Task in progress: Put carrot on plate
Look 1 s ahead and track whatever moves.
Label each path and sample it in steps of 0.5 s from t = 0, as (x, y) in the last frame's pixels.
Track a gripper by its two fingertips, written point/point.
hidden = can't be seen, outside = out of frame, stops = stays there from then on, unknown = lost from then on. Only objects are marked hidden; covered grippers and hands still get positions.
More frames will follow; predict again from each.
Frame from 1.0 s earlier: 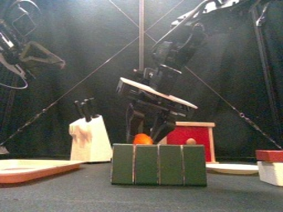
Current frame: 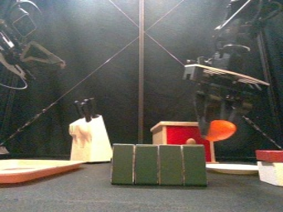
orange toy carrot: (218, 131) (226, 150) (230, 158)
right gripper: (204, 136)/(225, 133) (211, 146)/(232, 147) (214, 150)/(235, 153)

